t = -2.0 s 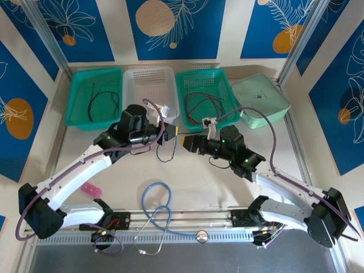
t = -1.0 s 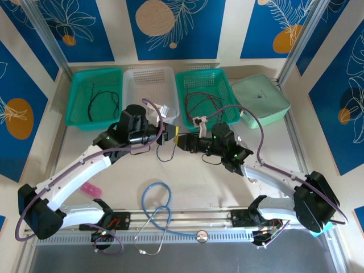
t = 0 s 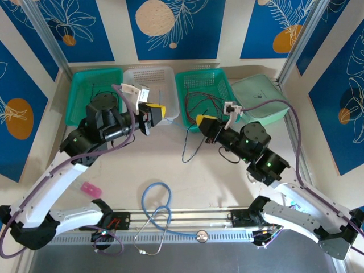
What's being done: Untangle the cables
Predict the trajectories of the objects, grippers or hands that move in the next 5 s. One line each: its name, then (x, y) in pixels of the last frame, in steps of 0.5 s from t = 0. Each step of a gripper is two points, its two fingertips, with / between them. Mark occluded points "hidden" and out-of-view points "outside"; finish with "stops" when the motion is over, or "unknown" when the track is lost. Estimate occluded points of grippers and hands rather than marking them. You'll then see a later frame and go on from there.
thin blue cable: (181, 129) (163, 119) (148, 114) (137, 116) (125, 119) (116, 125) (109, 136) (107, 138) (111, 127) (118, 109) (128, 81)
thin black cable: (193, 137) (196, 118) (218, 109) (234, 111) (250, 115) (264, 120) (279, 127) (290, 135) (295, 145) (298, 150) (295, 150)
robot's left gripper: (165, 108)/(165, 108) (126, 102)/(127, 102) (96, 105)/(97, 105) (87, 109)/(87, 109) (76, 118)/(76, 118) (72, 120)/(72, 119) (68, 122)/(68, 122) (67, 131)/(67, 131) (76, 108)/(76, 108) (103, 84)/(103, 84) (108, 41)/(108, 41)
robot's right gripper: (199, 116)/(199, 116) (235, 100)/(235, 100) (284, 95)/(284, 95) (313, 96)/(313, 96) (340, 109)/(340, 109) (347, 114)/(347, 114) (354, 116)/(354, 116) (359, 121)/(359, 121) (347, 119)/(347, 119) (343, 118)/(344, 118) (340, 117)/(340, 117)

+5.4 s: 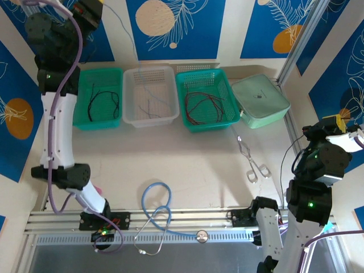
thin blue cable: (135, 58) (146, 75) (152, 93) (153, 103) stops
thin black cable: (293, 149) (292, 149) (293, 148) (291, 146) (281, 142) (246, 125) (224, 113) (229, 114) (222, 114) (180, 96) (139, 78)
robot's left gripper: outside (132, 30)/(132, 30) (154, 84)/(154, 84) (152, 105)/(161, 102) (147, 72)/(164, 74) (196, 104)/(205, 118) (217, 106)/(223, 124) (212, 99)/(220, 118) (219, 108)/(225, 120) (214, 113)/(214, 114) (144, 45)/(144, 45)
robot's right gripper: (339, 117)/(339, 117) (337, 116)/(338, 116) (338, 115)/(338, 115) (334, 113)/(334, 113) (309, 98)/(309, 98) (257, 82)/(257, 82) (236, 76)/(236, 76) (248, 75)/(248, 75) (237, 77)/(237, 77) (241, 79)/(255, 81) (249, 84)/(268, 86)

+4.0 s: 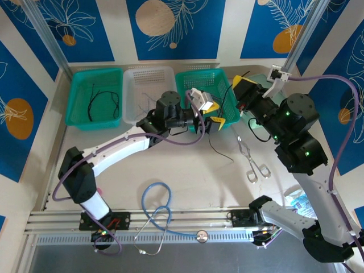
thin black cable: (222, 114) (180, 96) (139, 78) (98, 60) (88, 68) (101, 101) (102, 104) stops
robot's left gripper: (219, 108)/(225, 120) (213, 113)/(213, 113) (143, 44)/(143, 45) (94, 30)/(94, 30) (85, 49)/(85, 49) (102, 103)/(102, 103) (104, 113)/(108, 112) (93, 104)/(109, 100) (88, 92)/(108, 88) (112, 129)/(130, 131) (112, 135)/(130, 137)
robot's right gripper: (237, 77)/(237, 77) (241, 79)/(255, 81) (249, 84)/(268, 86) (243, 74)/(260, 81) (240, 67)/(255, 75) (243, 69)/(257, 78) (243, 70)/(257, 79) (248, 72)/(262, 80) (244, 88)/(262, 95) (224, 129)/(244, 127) (232, 132)/(252, 132)

